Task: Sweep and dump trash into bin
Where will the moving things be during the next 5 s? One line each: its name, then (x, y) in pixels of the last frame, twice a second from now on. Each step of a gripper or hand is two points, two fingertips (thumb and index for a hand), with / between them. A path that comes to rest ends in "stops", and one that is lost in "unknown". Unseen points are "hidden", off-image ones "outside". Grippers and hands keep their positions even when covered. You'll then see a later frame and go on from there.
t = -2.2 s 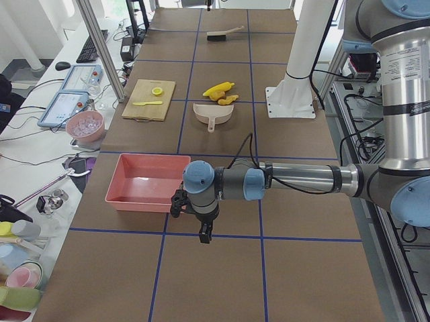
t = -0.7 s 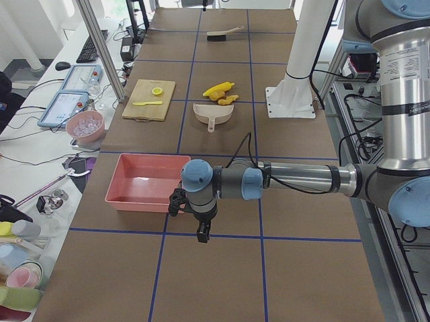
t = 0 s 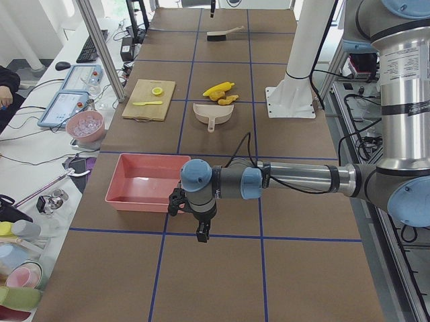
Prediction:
beige hand brush: (220, 34) (220, 34) (220, 34) (220, 34) (220, 34) (220, 34) (220, 34) (220, 34) (220, 35) (220, 41) (223, 49)
robot's left gripper: (206, 236)/(211, 212) (199, 217)/(206, 195) (183, 165)/(197, 150) (183, 128)/(200, 118) (196, 101)/(213, 96) (197, 97)/(215, 95) (203, 105)/(221, 105) (206, 114)/(223, 113) (204, 117)/(221, 116) stops
robot's right gripper: (218, 23)/(219, 19) (229, 29)/(231, 24) (237, 30)/(237, 25) (238, 32)/(239, 27) (240, 34)/(240, 29) (240, 35)/(240, 31) (241, 35)/(241, 33) (241, 34)/(241, 33) (240, 35)/(239, 33) (239, 40)/(239, 39) (245, 51)/(245, 49)

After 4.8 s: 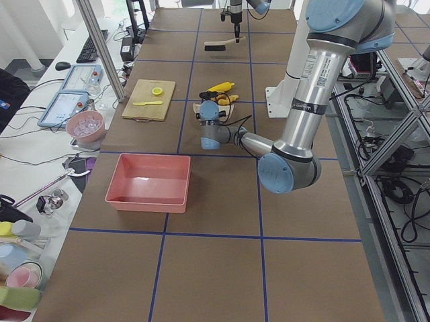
beige hand brush: (220, 44) (227, 56) (234, 68) (234, 75) (234, 82) (233, 88) (231, 93) (229, 97) (224, 95) (218, 89) (213, 76)
yellow corn cob: (218, 89) (218, 89) (218, 89) (218, 89) (217, 92) (215, 96) (212, 100) (208, 104) stops
knobbly ginger root: (228, 100) (228, 100) (228, 100) (228, 100) (227, 101) (227, 102) (225, 105) (223, 108) stops
small golden potato: (216, 95) (216, 95) (216, 95) (216, 95) (214, 99) (211, 102) (209, 106) (207, 110) stops
robot's right gripper: (241, 47)/(241, 46) (250, 59)/(251, 57) (255, 68)/(255, 66) (255, 77)/(255, 74) (254, 84)/(254, 81) (253, 88)/(253, 86) (251, 92)/(251, 90) (249, 96)/(249, 93) (246, 96)/(246, 94) (240, 91)/(240, 89) (234, 73)/(234, 70)

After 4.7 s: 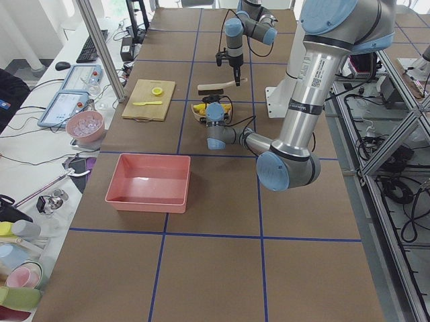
beige hand brush: (216, 87) (211, 70) (206, 54) (209, 46) (211, 37) (214, 34) (216, 34) (218, 34) stops
beige dustpan: (212, 115) (212, 114) (210, 113) (203, 112) (195, 112) (183, 108) (167, 102) (153, 98) (150, 106) (149, 116) (156, 133)
yellow corn cob: (207, 106) (207, 106) (206, 105) (199, 105) (193, 105) (180, 101) (164, 96) (149, 93) (146, 104) (144, 117) (147, 139)
knobbly ginger root: (222, 109) (222, 109) (222, 108) hidden hidden hidden hidden (167, 95) (165, 101) (163, 110) (166, 128)
small golden potato: (206, 111) (206, 111) (205, 111) (200, 110) (194, 110) (183, 108) (168, 103) (155, 101) (155, 113) (156, 125) (162, 144)
robot's left gripper: (207, 121)/(222, 118) (207, 121)/(222, 118) (210, 120)/(219, 119) (212, 119)/(217, 118) (205, 119)/(210, 118) (190, 115)/(196, 114) (175, 109)/(179, 107) (165, 106)/(169, 103) (163, 106)/(166, 102) (171, 127)/(173, 121) (181, 142)/(180, 135)
robot's right gripper: (237, 87)/(238, 84) (231, 67)/(231, 64) (227, 50)/(227, 47) (229, 40)/(230, 38) (232, 35)/(232, 33) (234, 36)/(234, 34) (235, 35)/(235, 34) (238, 35)/(239, 33) stops

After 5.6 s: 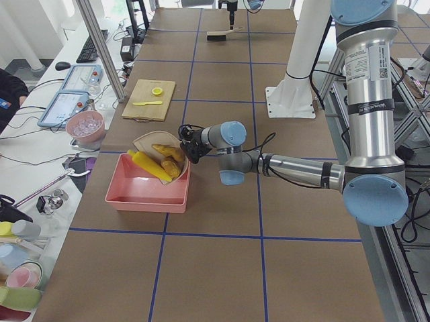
beige dustpan: (164, 155) (166, 153) (167, 150) (167, 135) (167, 119) (172, 111) (179, 108) (190, 107) (198, 107) (204, 106) (210, 106)
yellow corn cob: (150, 166) (148, 184) (145, 200) stops
knobbly ginger root: (169, 152) (165, 166) (162, 180) stops
small golden potato: (171, 167) (175, 182) (178, 196) stops
bystander's hand: (20, 103)/(20, 106) outside outside outside (11, 108)/(13, 113) outside outside outside outside outside outside
robot's left gripper: (185, 145)/(181, 139) (187, 140)/(181, 135) (187, 138)/(181, 133) (189, 133)/(186, 126) (189, 127)/(191, 120) (186, 123)/(191, 119) (188, 120)/(194, 118) (199, 114)/(205, 112) (203, 117)/(209, 115) (204, 112)/(210, 112) (208, 114)/(213, 115)
robot's right gripper: (233, 31)/(234, 26) (226, 17)/(226, 12) (224, 11)/(223, 6) (225, 11)/(224, 4) (225, 12)/(224, 6) (225, 13)/(225, 8) (224, 12)/(224, 6) (224, 12)/(224, 6) (222, 11)/(221, 5) (217, 10)/(216, 4) (217, 11)/(216, 4)

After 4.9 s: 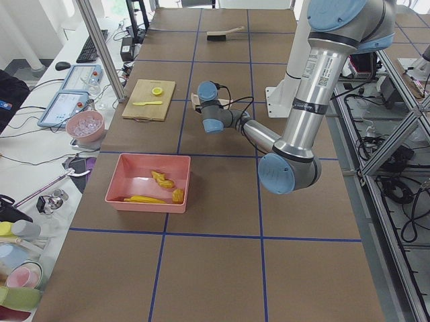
bystander's hand: outside outside outside outside outside outside outside (3, 117)/(2, 122) (3, 106)/(1, 110) (3, 100)/(1, 104) outside

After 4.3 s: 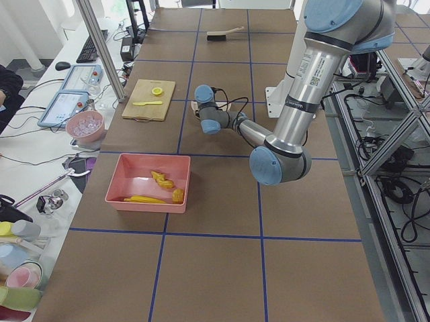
robot's left gripper: (207, 118)/(214, 118) (205, 116)/(218, 115) (202, 114)/(219, 113) (177, 122)/(195, 121) (165, 144)/(183, 139) (168, 186)/(184, 171) (184, 222)/(196, 201) (196, 238)/(205, 215) (212, 251)/(215, 226) (212, 244)/(213, 219) (209, 240)/(211, 215)

